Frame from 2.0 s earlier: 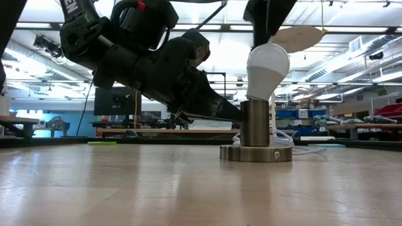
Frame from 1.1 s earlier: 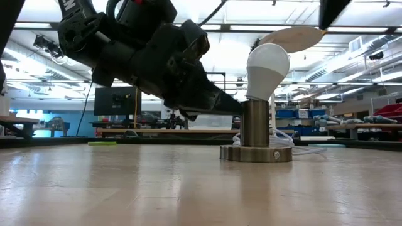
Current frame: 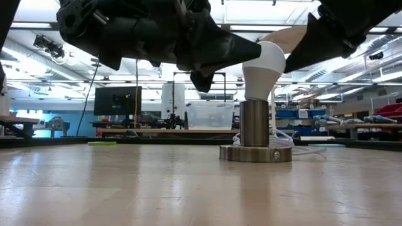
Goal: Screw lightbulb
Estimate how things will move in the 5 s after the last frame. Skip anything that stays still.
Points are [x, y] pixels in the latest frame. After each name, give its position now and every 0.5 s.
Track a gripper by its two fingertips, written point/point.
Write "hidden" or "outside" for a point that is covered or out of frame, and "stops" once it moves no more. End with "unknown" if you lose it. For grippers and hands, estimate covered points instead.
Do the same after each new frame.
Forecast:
white lightbulb: [263, 71] [255, 71] [251, 72] [249, 73] [247, 74] stops
brushed metal lamp base: [255, 134] [254, 134] [251, 134] [248, 134] [247, 134] [246, 134] [244, 134] stops
robot's left gripper: [260, 51]/[260, 51] [259, 56]/[259, 56] [258, 61]/[258, 61] [258, 60]/[258, 60] [253, 71]/[253, 71] [237, 60]/[237, 60] [237, 57]/[237, 57] [237, 59]/[237, 59] [236, 64]/[236, 64] [235, 70]/[235, 70] [234, 70]/[234, 70]
robot's right gripper: [282, 70]/[282, 70] [273, 67]/[273, 67] [269, 70]/[269, 70] [266, 73]/[266, 73] [265, 75]/[266, 75] [262, 73]/[262, 73] [256, 74]/[256, 74] [254, 76]/[254, 76] [256, 74]/[256, 74] [257, 74]/[257, 74] [260, 75]/[260, 75]

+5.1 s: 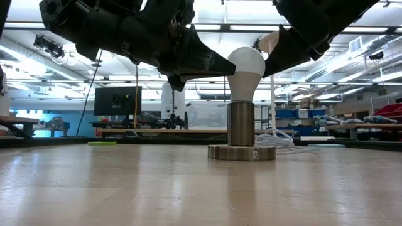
white lightbulb: [245, 75] [242, 75] [240, 73] [236, 77] [231, 78] stops
robot's right gripper: [260, 75]/[260, 75] [256, 79]/[256, 79] [251, 72]/[251, 72] [259, 86]/[259, 86] [253, 79]/[253, 79] [237, 60]/[237, 60] [213, 37]/[213, 37] [214, 45]/[214, 46] [219, 52]/[219, 52] [223, 53]/[223, 53] [236, 43]/[236, 44]

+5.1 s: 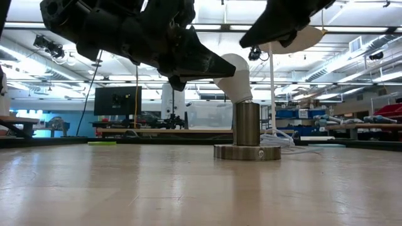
white lightbulb: [233, 78] [233, 78] [233, 78] [233, 78] [235, 77] [239, 73] [242, 74] [242, 74] [245, 74] stops
robot's left gripper: [234, 70]/[234, 70] [222, 68]/[222, 68] [210, 70]/[210, 70] [218, 78]/[218, 78] [220, 76]/[220, 76] [224, 72]/[224, 72] [224, 69]/[224, 69] [225, 69]/[225, 69] [228, 65]/[228, 65] [232, 62]/[232, 62] [229, 74]/[229, 74]
robot's right gripper: [241, 46]/[241, 46] [250, 55]/[250, 55] [239, 67]/[239, 67] [234, 64]/[234, 64] [234, 61]/[234, 61] [240, 49]/[240, 49] [246, 57]/[246, 57] [249, 55]/[249, 55] [248, 56]/[248, 56] [250, 59]/[250, 59] [251, 56]/[251, 56]

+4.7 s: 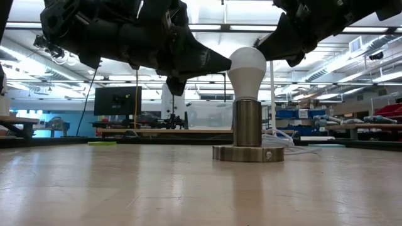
white lightbulb: [247, 74] [247, 73] [249, 72] [250, 71] [250, 70] [258, 70] [263, 70] stops
robot's left gripper: [230, 68]/[230, 68] [229, 74]/[229, 74] [229, 72]/[229, 72] [229, 69]/[229, 69] [224, 76]/[224, 76] [242, 56]/[242, 56] [254, 64]/[254, 64] [255, 57]/[255, 57] [255, 54]/[255, 54] [229, 64]/[229, 64] [227, 112]/[227, 112]
robot's right gripper: [250, 59]/[250, 59] [252, 56]/[252, 56] [253, 58]/[253, 58] [254, 61]/[254, 61] [254, 61]/[254, 61] [252, 59]/[252, 59] [252, 59]/[252, 59] [269, 51]/[269, 51] [272, 38]/[272, 38] [270, 39]/[270, 39] [267, 40]/[267, 40]

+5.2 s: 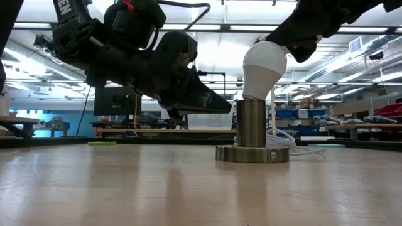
white lightbulb: [264, 70] [261, 72] [261, 71] [258, 70] [256, 69] [256, 69] [258, 69] [257, 69] [254, 69] [250, 70] [246, 69]
robot's right gripper: [266, 44]/[266, 44] [262, 46]/[262, 46] [261, 41]/[261, 41] [262, 45]/[262, 45] [252, 44]/[252, 44] [267, 37]/[267, 37] [260, 41]/[260, 41] [266, 31]/[266, 31] [264, 38]/[264, 38] [253, 39]/[253, 39] [245, 40]/[245, 40]

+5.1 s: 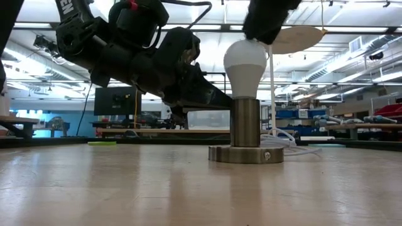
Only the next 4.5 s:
white lightbulb: [245, 69] [284, 132] [291, 134] [298, 137] [299, 137] [300, 137] [300, 137] [296, 134] [292, 131] [283, 104]
robot's left gripper: [234, 104]/[234, 104] [234, 104]/[234, 104] [231, 111]/[231, 111] [231, 111]/[231, 111] [231, 111]/[231, 111] [231, 112]/[231, 112] [228, 116]/[228, 116] [227, 118]/[227, 118] [228, 117]/[228, 117] [235, 74]/[235, 74]
robot's right gripper: [248, 42]/[248, 42] [250, 49]/[250, 49] [279, 75]/[279, 75] [300, 97]/[300, 97] [315, 124]/[318, 125] [300, 111]/[302, 113] [291, 93]/[273, 88] [319, 142]/[289, 131] [307, 140]/[279, 130] [301, 106]/[280, 97]

